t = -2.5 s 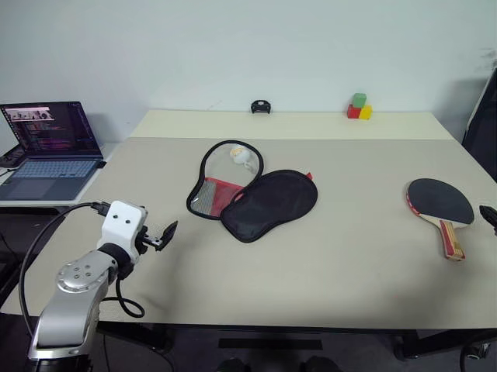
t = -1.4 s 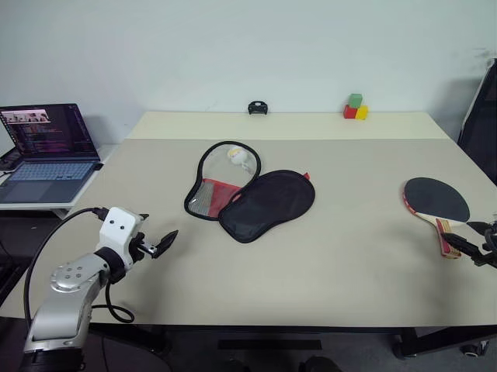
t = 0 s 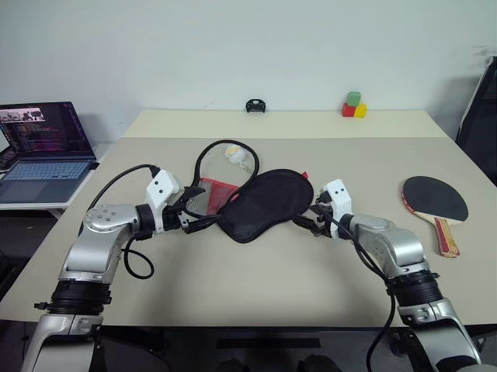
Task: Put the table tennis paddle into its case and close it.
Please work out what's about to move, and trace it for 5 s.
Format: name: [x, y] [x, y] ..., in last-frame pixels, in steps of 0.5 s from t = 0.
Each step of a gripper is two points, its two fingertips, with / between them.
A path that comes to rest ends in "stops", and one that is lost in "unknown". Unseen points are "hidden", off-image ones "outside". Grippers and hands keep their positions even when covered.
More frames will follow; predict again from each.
table tennis paddle: [436, 207] [435, 206] [434, 205] [432, 204] [427, 202] [426, 202] [429, 203] [429, 203] [431, 204] stops
black and red paddle case: [245, 192] [244, 192] [243, 192] [241, 191] [238, 191] [238, 190] [247, 195] [280, 212] [288, 207] [295, 203] [301, 202]
white and yellow plush keychain: [235, 155] [234, 155] [233, 154] [231, 154] [227, 155] [228, 155] [235, 159] [252, 172] [255, 173] [257, 173] [259, 174]
left gripper: [221, 216]/[206, 190] [223, 216]/[208, 190] [226, 217]/[212, 191] [227, 216]/[212, 190] [225, 214]/[211, 188] [224, 215]/[210, 190] [237, 222]/[224, 194] [252, 234]/[239, 203] [255, 235]/[242, 204] [258, 236]/[245, 205] [261, 236]/[248, 205]
right gripper: [292, 219]/[309, 207] [290, 216]/[303, 208] [292, 213]/[301, 208] [283, 211]/[289, 209] [260, 213]/[265, 210] [262, 219]/[266, 215] [273, 225]/[277, 222] [318, 236]/[322, 233] [329, 227]/[332, 224] [341, 218]/[343, 214] [348, 210]/[350, 207]

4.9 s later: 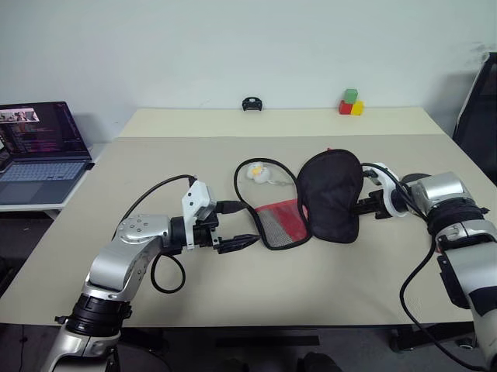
table tennis paddle: [433, 205] [433, 205] [437, 206] [435, 206] [435, 205] [429, 206] [427, 199] [377, 177] [334, 175] [329, 187] [332, 191]
left gripper: [260, 236]/[248, 205] [263, 236]/[251, 205] [272, 231]/[260, 200] [303, 218]/[290, 182] [314, 220]/[303, 184] [310, 222]/[300, 186] [291, 219]/[281, 185] [277, 215]/[264, 184] [271, 214]/[256, 184] stops
right gripper: [349, 210]/[352, 207] [349, 203]/[353, 200] [369, 196]/[390, 193] [408, 203]/[429, 195] [416, 219]/[439, 211] [423, 226]/[441, 218] [425, 220]/[439, 214] [375, 202]/[387, 197] [330, 200]/[343, 195] [328, 212]/[340, 207] [326, 216]/[341, 211]

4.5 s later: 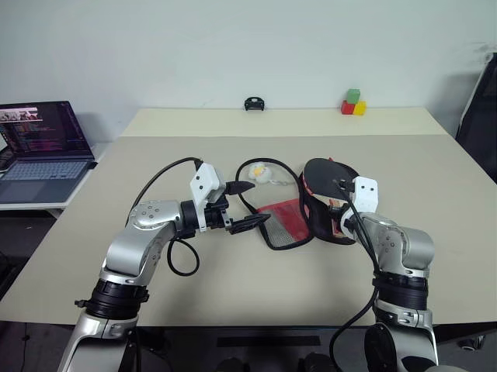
table tennis paddle: [329, 187] [332, 191] [330, 192] [330, 192] [331, 192] [335, 193] [336, 193] [341, 195] [340, 194] [337, 193] [333, 192]
black and red paddle case: [301, 202] [301, 202] [301, 202] [300, 202] [300, 202] [304, 202] [306, 202] [335, 197] [339, 200] [337, 201] [332, 200]
left gripper: [271, 215]/[256, 185] [271, 215]/[256, 185] [270, 217]/[255, 188] [260, 212]/[241, 185] [244, 210]/[223, 189] [238, 210]/[217, 195] [262, 211]/[243, 197] [328, 189]/[306, 169] [324, 188]/[304, 169] [291, 179]/[271, 157] [276, 182]/[256, 160]
right gripper: [328, 212]/[340, 207] [326, 216]/[341, 211] [314, 212]/[341, 205] [325, 205]/[353, 198] [330, 201]/[351, 183] [328, 193]/[345, 173] [335, 184]/[355, 166] [354, 183]/[376, 168] [363, 191]/[388, 179] [351, 202]/[375, 196] [343, 206]/[360, 202]

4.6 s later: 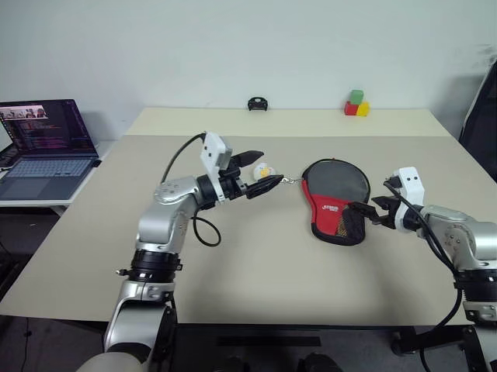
table tennis paddle: [337, 193] [332, 192] [327, 191] [319, 192] [294, 208] [284, 236] [290, 249] stops
black and red paddle case: [336, 201] [331, 200] [327, 200] [319, 199] [294, 216] [285, 247] [291, 260] stops
white and yellow plush keychain: [264, 174] [260, 174] [257, 175] [253, 176] [251, 179] [253, 190] [251, 198] stops
left gripper: [283, 176]/[264, 153] [274, 183]/[254, 161] [265, 191]/[245, 169] [252, 209]/[234, 186] [243, 238]/[231, 210] [241, 247]/[230, 216] [243, 251]/[235, 219] [244, 252]/[235, 219] [243, 249]/[233, 218] [232, 231]/[215, 205] [228, 218]/[209, 197]
right gripper: [348, 205]/[371, 199] [342, 206]/[358, 202] [335, 208]/[344, 205] [328, 208]/[332, 207] [303, 226]/[308, 224] [299, 254]/[303, 253] [306, 270]/[311, 268] [308, 270]/[326, 265] [312, 264]/[336, 252] [285, 237]/[303, 216] [270, 247]/[286, 225]

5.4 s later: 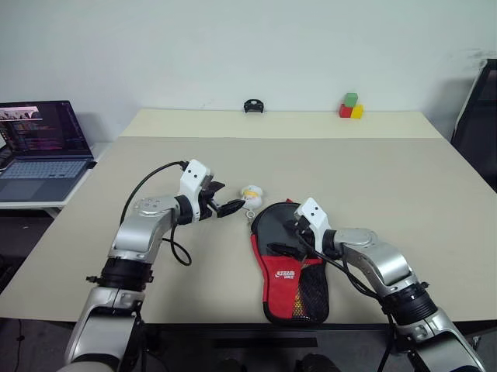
white and yellow plush keychain: [252, 198] [251, 198] [255, 196] [259, 194] [265, 190] [271, 186] hidden hidden hidden hidden [297, 199]
left gripper: [245, 202]/[225, 185] [263, 198]/[244, 185] [262, 200]/[251, 192] [263, 200]/[256, 194] [268, 195]/[262, 189] [273, 190]/[268, 185] [293, 184]/[288, 179] [314, 181]/[308, 176] [312, 182]/[303, 175] [310, 183]/[298, 174] [300, 172]/[283, 162]
right gripper: [266, 246]/[283, 225] [262, 246]/[280, 225] [266, 245]/[285, 225] [270, 245]/[288, 226] [271, 248]/[289, 229] [272, 251]/[290, 233] [273, 255]/[290, 238] [273, 258]/[290, 243] [271, 258]/[286, 241] [268, 258]/[283, 240] [266, 258]/[281, 239]

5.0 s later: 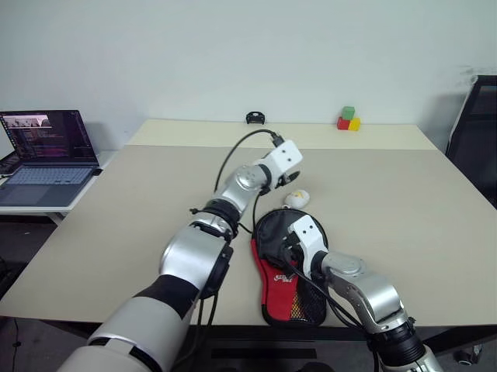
table tennis paddle: [290, 253] [293, 253] [296, 253] [299, 253] [299, 253] [299, 253] [298, 253] [298, 253] [297, 253] [298, 253] [301, 254]
black and red paddle case: [290, 266] [293, 266] [296, 266] [299, 267] [299, 267] [299, 267] [298, 267] [298, 267] [297, 267] [298, 267] [301, 268]
white and yellow plush keychain: [297, 199] [300, 198] [304, 196] [306, 195] [307, 195] [306, 195] [305, 195] [306, 194] [306, 192] [320, 193] [345, 209]
left gripper: [300, 172]/[283, 162] [292, 195]/[277, 178] [284, 219]/[272, 194] [300, 241]/[286, 215] [310, 251]/[297, 224] [311, 253]/[298, 226] [312, 253]/[298, 227] [313, 254]/[299, 227] [314, 255]/[300, 228] [316, 256]/[302, 228] [320, 260]/[306, 231]
right gripper: [266, 258]/[281, 239] [283, 251]/[301, 231] [301, 245]/[320, 223] [320, 238]/[340, 218] [322, 217]/[344, 200] [305, 189]/[327, 182] [296, 186]/[315, 180] [296, 189]/[310, 184] [295, 192]/[305, 187] [310, 193]/[317, 189] [334, 209]/[341, 205]

